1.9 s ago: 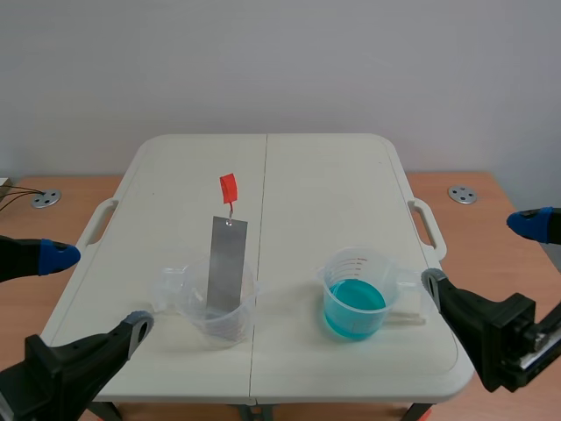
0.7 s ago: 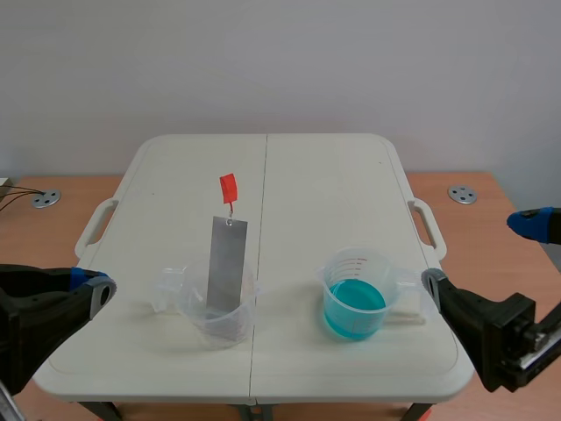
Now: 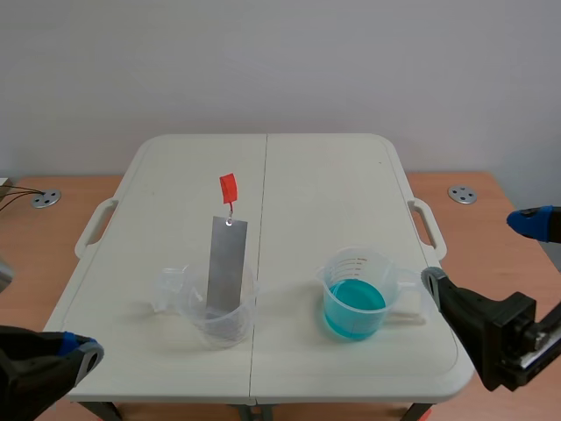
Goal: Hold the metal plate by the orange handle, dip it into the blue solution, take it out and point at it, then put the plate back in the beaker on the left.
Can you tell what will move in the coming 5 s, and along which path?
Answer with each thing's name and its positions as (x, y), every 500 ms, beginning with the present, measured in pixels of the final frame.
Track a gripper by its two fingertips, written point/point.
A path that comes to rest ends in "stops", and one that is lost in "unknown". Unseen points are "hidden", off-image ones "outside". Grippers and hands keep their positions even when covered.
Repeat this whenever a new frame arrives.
robot's left gripper: (96, 354)/(96, 354) outside outside outside outside outside stops
robot's right gripper: (442, 271)/(522, 224) (441, 271)/(521, 224) (412, 248)/(488, 203) (365, 219)/(439, 175) (311, 206)/(381, 172) (267, 198)/(333, 172) (229, 201)/(291, 184) (200, 192)/(262, 179) (177, 193)/(238, 183) (169, 194)/(231, 190) (188, 189)/(216, 187)

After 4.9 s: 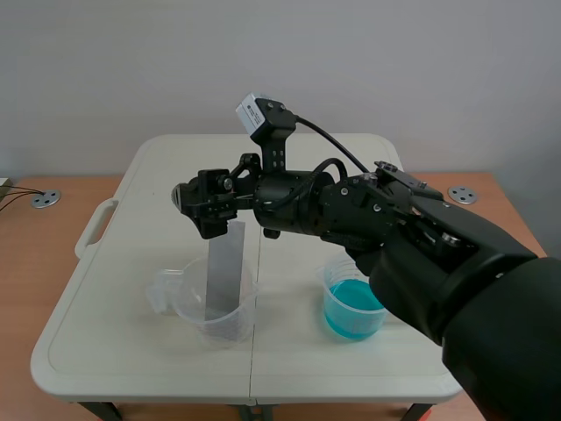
metal plate with orange handle: (224, 266) (220, 265) (211, 266) (202, 251) (183, 231) (175, 201) (230, 160) (306, 132) (377, 131) (390, 133) (393, 139)
robot's left gripper: outside outside outside outside outside outside outside outside outside (38, 327)/(38, 327) (198, 287)/(198, 287)
robot's right gripper: (184, 192)/(220, 190) (194, 186)/(211, 185) (190, 191)/(191, 191) (172, 194)/(173, 194) (141, 164)/(142, 164) (125, 115)/(127, 114) (168, 28)/(170, 26) (287, 1)/(289, 0) (375, 10)/(376, 9) (391, 7)/(392, 6) (395, 25)/(397, 24)

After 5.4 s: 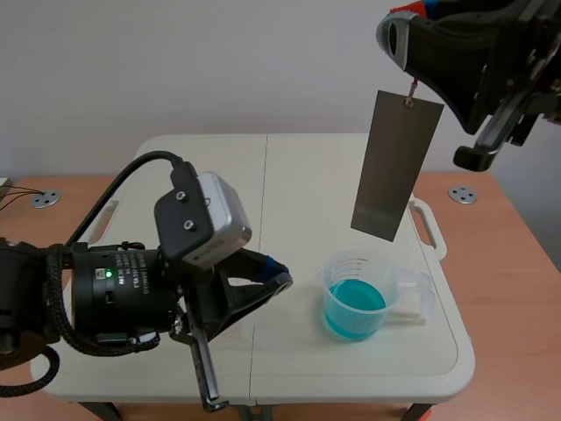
metal plate with orange handle: (395, 144) (396, 143) (395, 144) (394, 145) (395, 145) (395, 144) (391, 151) (380, 173) (377, 192) (380, 210) (380, 234)
robot's left gripper: (283, 279)/(283, 279) (315, 248)/(315, 248) (316, 235)/(316, 235) (277, 228)/(277, 228) (66, 274)/(66, 274) outside outside outside outside stops
robot's right gripper: (396, 28)/(398, 27) (396, 28)/(398, 27) (396, 28)/(398, 27) (396, 28)/(398, 27) (396, 28)/(398, 27) (396, 28)/(398, 27) (379, 35)/(380, 34) (378, 57)/(379, 56) (375, 98)/(376, 97) (376, 123)/(377, 122) (373, 160)/(374, 160)

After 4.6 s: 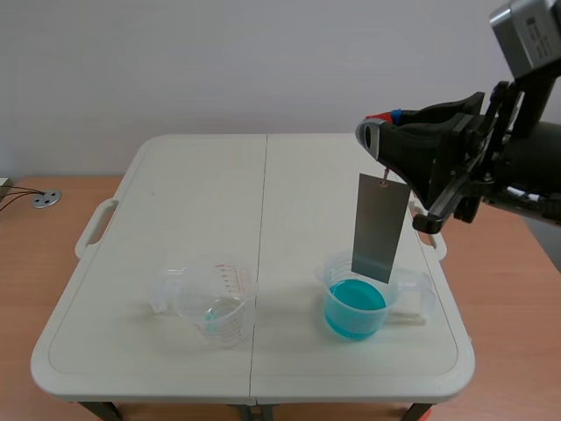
metal plate with orange handle: (380, 213) (380, 239) (368, 264) (367, 266) (366, 268) (366, 268) (366, 268) (366, 267) (367, 256) (369, 238) (365, 213)
robot's right gripper: (371, 130)/(372, 129) (374, 162)/(375, 161) (364, 193)/(365, 193) (361, 202)/(362, 201) (361, 202)/(362, 201) (361, 202)/(362, 201) (361, 202)/(362, 201) (361, 202)/(362, 201) (361, 198)/(362, 197) (361, 169)/(361, 168) (357, 135)/(358, 134)

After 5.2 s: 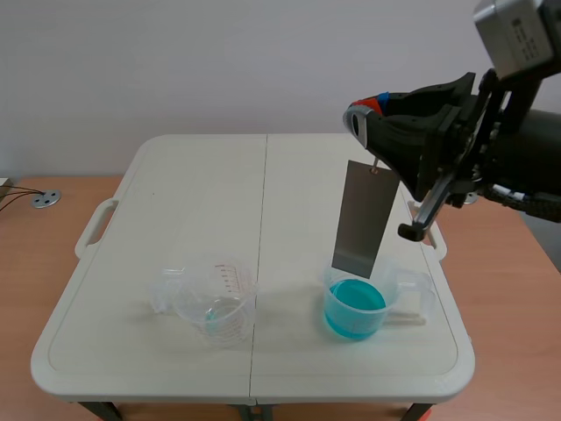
metal plate with orange handle: (364, 203) (357, 172) (357, 162) (354, 164) (355, 163) (354, 164) (355, 166) (356, 165) (356, 165) (328, 162) (280, 158)
robot's left gripper: outside outside outside (12, 265)/(12, 265) (182, 280)/(182, 280) (251, 279)/(251, 279) (273, 253)/(273, 253) (280, 259)/(280, 259) (169, 233)/(169, 233) outside outside
robot's right gripper: (360, 112)/(361, 111) (351, 67)/(352, 66) (346, 55)/(347, 54) (346, 55)/(347, 54) (346, 55)/(347, 54) (346, 55)/(347, 54) (346, 58)/(347, 57) (346, 58)/(347, 57) (346, 59)/(347, 57) (331, 48)/(332, 47) (244, 43)/(245, 42)

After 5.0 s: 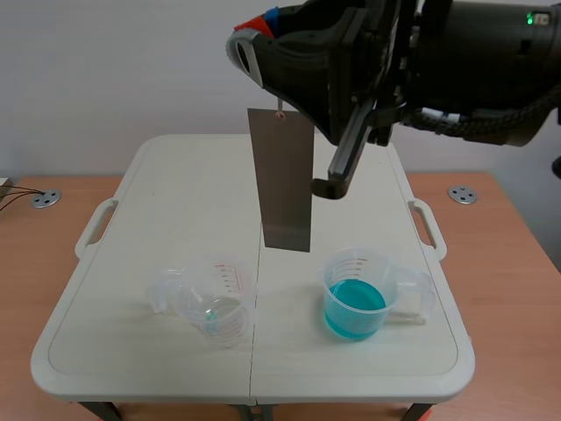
metal plate with orange handle: (280, 158) (220, 155) (189, 176) (177, 203) (184, 224) (201, 243) (194, 266) (200, 285) (209, 285) (221, 266) (223, 266)
robot's right gripper: (244, 43)/(245, 42) (159, 19)/(160, 18) (132, 84)/(133, 82) (126, 118)/(127, 117) (137, 140)/(138, 139) (157, 168)/(158, 167) (144, 206)/(145, 205) (155, 223)/(156, 222) (166, 234)/(171, 228) (200, 200)/(231, 175) (212, 182)/(273, 144)

